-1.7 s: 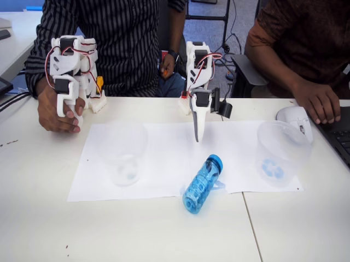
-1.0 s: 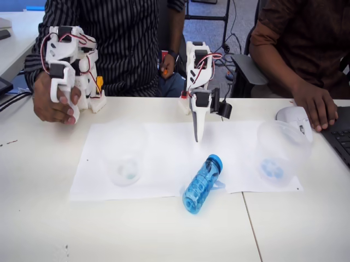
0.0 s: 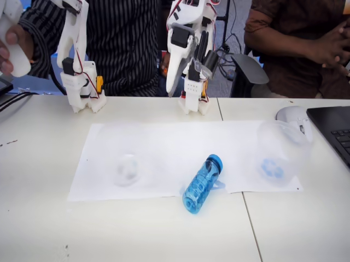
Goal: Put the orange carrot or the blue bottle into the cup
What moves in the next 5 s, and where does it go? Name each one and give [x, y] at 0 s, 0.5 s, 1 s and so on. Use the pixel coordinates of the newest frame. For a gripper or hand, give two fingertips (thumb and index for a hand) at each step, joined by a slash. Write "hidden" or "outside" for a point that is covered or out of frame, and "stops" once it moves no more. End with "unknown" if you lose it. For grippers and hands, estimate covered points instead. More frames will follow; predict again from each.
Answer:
robot gripper: [170, 97]/[168, 93] [175, 121]/[175, 120] [180, 145]/[182, 147] [184, 169]/[190, 174] [185, 166]/[194, 174] [199, 161]/[211, 167] [196, 167]/[211, 178] [193, 173]/[210, 188] [190, 178]/[209, 197] [186, 181]/[206, 201] [182, 183]/[204, 205]
hand (striped shirt) on the left: [11, 40]/[8, 56] [12, 58]/[9, 73] [12, 76]/[11, 90] [13, 94]/[12, 107] [15, 90]/[28, 98] [38, 96]/[26, 99] [39, 104]/[28, 111] [41, 112]/[30, 123] [41, 119]/[31, 134] [37, 122]/[28, 139] [33, 125]/[24, 143]
hand (striped shirt) on the right: [164, 68]/[165, 74] [162, 67]/[164, 73] [161, 67]/[163, 73] [160, 66]/[162, 73] [160, 65]/[162, 72] stops
hand (brown shirt) on the left: [343, 29]/[349, 52] [338, 50]/[341, 68] [332, 71]/[332, 84] [326, 92]/[324, 100] [326, 92]/[325, 100] [326, 93]/[325, 102] [327, 92]/[326, 101] [327, 91]/[327, 100] [327, 91]/[328, 100] [328, 91]/[331, 99] [329, 91]/[334, 99]
hand (brown shirt) on the right: [340, 31]/[324, 65] [335, 51]/[322, 77] [331, 72]/[321, 88] [326, 93]/[319, 100] [328, 93]/[322, 100] stops

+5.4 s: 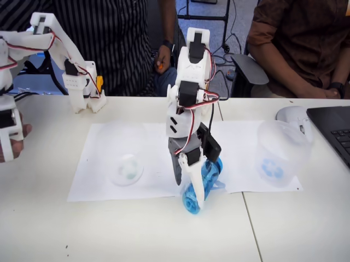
blue plastic bottle: [202, 183] [202, 183] [202, 183] [202, 184] [203, 185] [203, 185] [203, 185] [203, 186] [207, 186] [219, 167] [236, 133]
robot gripper: [179, 185]/[201, 208] [181, 186]/[210, 204] [181, 189]/[211, 206] [182, 195]/[210, 214] [185, 195]/[212, 217] [185, 195]/[213, 219] [185, 195]/[211, 218] [185, 195]/[203, 214] [188, 192]/[203, 212] [198, 172]/[217, 192] [213, 138]/[237, 155]
hand (striped shirt) on the left: [30, 128]/[22, 147] [27, 130]/[30, 142] [28, 133]/[29, 147] [35, 136]/[35, 154] [36, 140]/[35, 159] [37, 143]/[37, 163] [38, 142]/[36, 159] [38, 141]/[34, 154] [38, 117]/[30, 128] [45, 80]/[40, 87] [57, 41]/[58, 47]
hand (brown shirt) on the left: [330, 91]/[336, 98] [328, 91]/[328, 100] [326, 95]/[328, 103] [330, 95]/[333, 102] [333, 94]/[342, 99] [320, 97]/[325, 105] [320, 98]/[327, 105] [331, 96]/[341, 101] [326, 93]/[330, 100] [340, 66]/[339, 81] [346, 23]/[349, 38]
hand (brown shirt) on the right: [328, 93]/[323, 100] [330, 93]/[325, 100] [331, 97]/[326, 103] [334, 97]/[328, 103] outside [326, 96]/[323, 104] [330, 98]/[326, 104] outside [334, 98]/[328, 103] [336, 86]/[322, 91] [344, 43]/[337, 51]

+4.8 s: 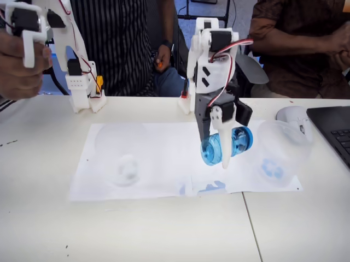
blue plastic bottle: [226, 145] [249, 115] [276, 108] [285, 113] [292, 112] [288, 117] [285, 125] [284, 128] [284, 128] [283, 133] [282, 144]
robot gripper: [204, 148]/[225, 168] [226, 121]/[254, 134] [258, 124]/[286, 126] [267, 128]/[294, 133] [275, 128]/[302, 132] [270, 132]/[297, 138] [267, 138]/[293, 146] [266, 140]/[291, 149] [265, 140]/[291, 149] [266, 141]/[292, 150] [267, 142]/[296, 150]
hand (striped shirt) on the left: [48, 51]/[44, 59] [71, 26]/[78, 29] [104, 37]/[113, 40] [116, 48]/[126, 50] [123, 53]/[133, 56] [118, 58]/[127, 61] [122, 67]/[128, 70] [130, 76]/[123, 84] [130, 79]/[122, 87] [128, 78]/[126, 85] [123, 71]/[132, 75]
hand (brown shirt) on the left: [346, 32]/[349, 46] [347, 11]/[349, 25] [346, 13]/[349, 30] [338, 45]/[337, 57] [323, 67]/[323, 78] outside outside outside outside outside outside
hand (brown shirt) on the right: [342, 54]/[335, 61] [347, 28]/[340, 35] [339, 43]/[331, 51] [337, 56]/[330, 70] [338, 61]/[331, 75] [342, 54]/[336, 64] outside outside outside outside outside

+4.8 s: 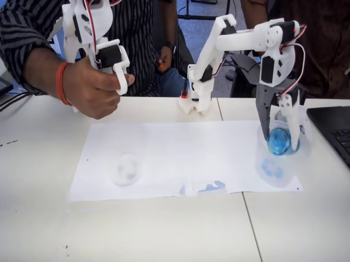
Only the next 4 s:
blue plastic bottle: [283, 142] [282, 147] stops
robot gripper: [267, 141]/[295, 150] [267, 142]/[299, 150] [269, 126]/[293, 130] [258, 103]/[269, 104] [226, 84]/[229, 85] [202, 119]/[206, 117] [200, 139]/[204, 138] [202, 142]/[206, 141] [203, 142]/[207, 141]
hand (striped shirt) on the left: [125, 75]/[133, 80] [119, 64]/[129, 68] [106, 32]/[115, 35] [90, 17]/[95, 14] [78, 46]/[73, 29] [78, 88]/[68, 72] [87, 106]/[75, 96] [93, 109]/[79, 106] [95, 108]/[81, 108]
hand (striped shirt) on the right: [160, 62]/[162, 69] [160, 62]/[162, 69] [160, 61]/[162, 68] [159, 60]/[161, 67] [159, 57]/[160, 64] [156, 55]/[156, 62] [135, 48]/[135, 57] [88, 28]/[92, 36] outside
hand (brown shirt) on the left: outside [316, 86]/[313, 93] [318, 87]/[314, 95] [321, 86]/[316, 96] [325, 84]/[319, 94] [323, 82]/[318, 94] [325, 84]/[319, 95] [316, 80]/[318, 95] [307, 82]/[317, 96]

